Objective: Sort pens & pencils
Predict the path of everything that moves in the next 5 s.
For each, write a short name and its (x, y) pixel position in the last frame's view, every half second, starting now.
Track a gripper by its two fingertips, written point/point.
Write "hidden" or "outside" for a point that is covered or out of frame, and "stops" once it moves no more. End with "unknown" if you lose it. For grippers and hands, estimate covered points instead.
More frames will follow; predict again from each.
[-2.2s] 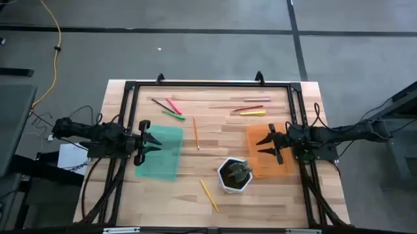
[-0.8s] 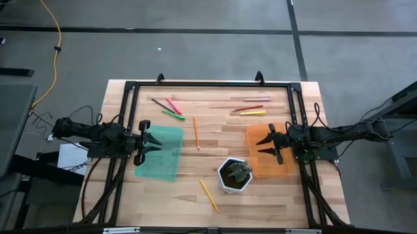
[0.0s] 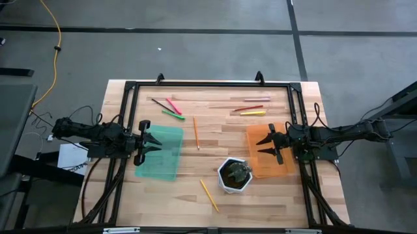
robot's left gripper: (162, 146)/(162, 150) (162, 146)/(162, 150) (162, 146)/(162, 150) (160, 143)/(160, 147) (110, 118)/(112, 122) (96, 120)/(99, 125) (84, 128)/(87, 132) (83, 130)/(87, 134) (85, 131)/(89, 135) (87, 132)/(90, 136) (124, 103)/(126, 108)
robot's right gripper: (257, 151)/(256, 145) (257, 151)/(256, 145) (257, 151)/(256, 145) (277, 122)/(274, 116) (317, 94)/(313, 87) (347, 82)/(342, 74) (340, 82)/(334, 76) (321, 76)/(316, 72) (319, 74)/(315, 70) (316, 73)/(315, 72) (294, 79)/(293, 78)

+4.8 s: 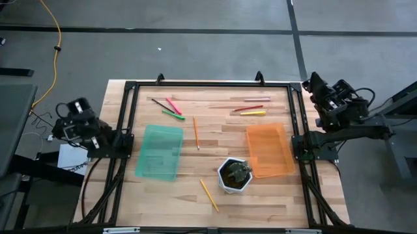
robot's left gripper: (82, 119)/(84, 124) (143, 104)/(144, 108) (163, 115)/(164, 118) (164, 115)/(166, 118) (164, 107)/(166, 109) (175, 97)/(177, 99) (187, 93)/(189, 96) (188, 93)/(189, 95) (186, 95)/(188, 97) stops
robot's right gripper: (311, 74)/(310, 73) (250, 99)/(250, 98) (233, 102)/(233, 101) (243, 109)/(247, 105) (248, 99)/(253, 94) (250, 91)/(255, 87) (248, 85)/(253, 81) (250, 88)/(254, 85) (253, 97)/(257, 92) (253, 96)/(256, 91) (253, 95)/(254, 89)

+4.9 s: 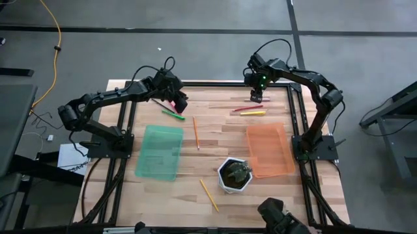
robot's right gripper: (252, 96)/(254, 89) (258, 100)/(259, 94) (256, 100)/(257, 93) (255, 105)/(256, 99) stops

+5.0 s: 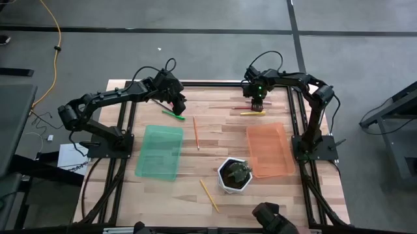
pale pink pen: (259, 102) (259, 103) (248, 92) (227, 89) (213, 86) (204, 77) (200, 78) (197, 79) (194, 80) (194, 82) (193, 84)
robot's left gripper: (185, 98)/(186, 100) (185, 98)/(186, 100) (186, 97)/(187, 100) (191, 97)/(192, 99) (191, 94)/(191, 97) (192, 85)/(193, 88) (194, 83)/(194, 86) (194, 84)/(194, 87) (194, 81)/(194, 84) (197, 86)/(196, 89) (197, 86)/(197, 89)
robot's right gripper: (254, 104)/(254, 101) (254, 103)/(254, 102) (242, 91)/(242, 90) (224, 91)/(224, 91) (211, 85)/(211, 84) (199, 77)/(199, 76) (193, 79)/(193, 79) (191, 78)/(191, 77) (191, 79)/(191, 79) (191, 82)/(191, 81) (190, 83)/(190, 82)

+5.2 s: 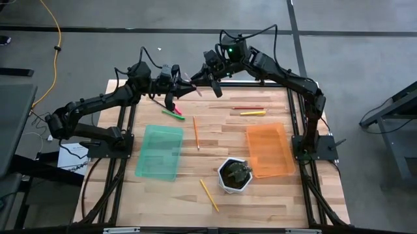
pale pink pen: (193, 84) (193, 84) (192, 84) (185, 92) (168, 106) (159, 121) (155, 134) (156, 143) (158, 151) (161, 154) (164, 157)
robot's left gripper: (197, 87)/(197, 88) (197, 86)/(197, 87) (197, 87)/(197, 88) (187, 95)/(187, 96) (169, 111)/(169, 112) (154, 127)/(154, 128) (155, 138)/(155, 139) (159, 148)/(160, 149) (157, 155)/(158, 156) (157, 155)/(158, 158) (173, 138)/(174, 140)
robot's right gripper: (190, 83)/(190, 83) (190, 84)/(190, 82) (192, 76)/(192, 70) (209, 59)/(209, 54) (229, 63)/(229, 58) (238, 77)/(238, 72) (239, 77)/(239, 72) (240, 78)/(240, 73) (240, 78)/(240, 73) (240, 78)/(240, 73) (237, 81)/(237, 76)

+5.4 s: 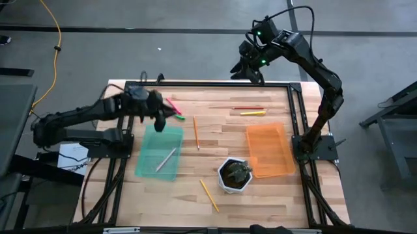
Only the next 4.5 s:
robot's left gripper: (175, 109)/(176, 112) (171, 91)/(172, 94) (171, 93)/(172, 97) (170, 94)/(171, 97) (171, 92)/(172, 94) (171, 92)/(172, 95) (171, 92)/(172, 95) (171, 92)/(172, 94) (169, 96)/(171, 98) (169, 95)/(171, 98)
robot's right gripper: (230, 79)/(230, 73) (227, 96)/(228, 90) (228, 94)/(229, 89) (230, 84)/(231, 78) (263, 54)/(264, 47) (337, 47)/(338, 36) outside (303, 74)/(305, 68) (262, 105)/(264, 101) (255, 111)/(257, 106)

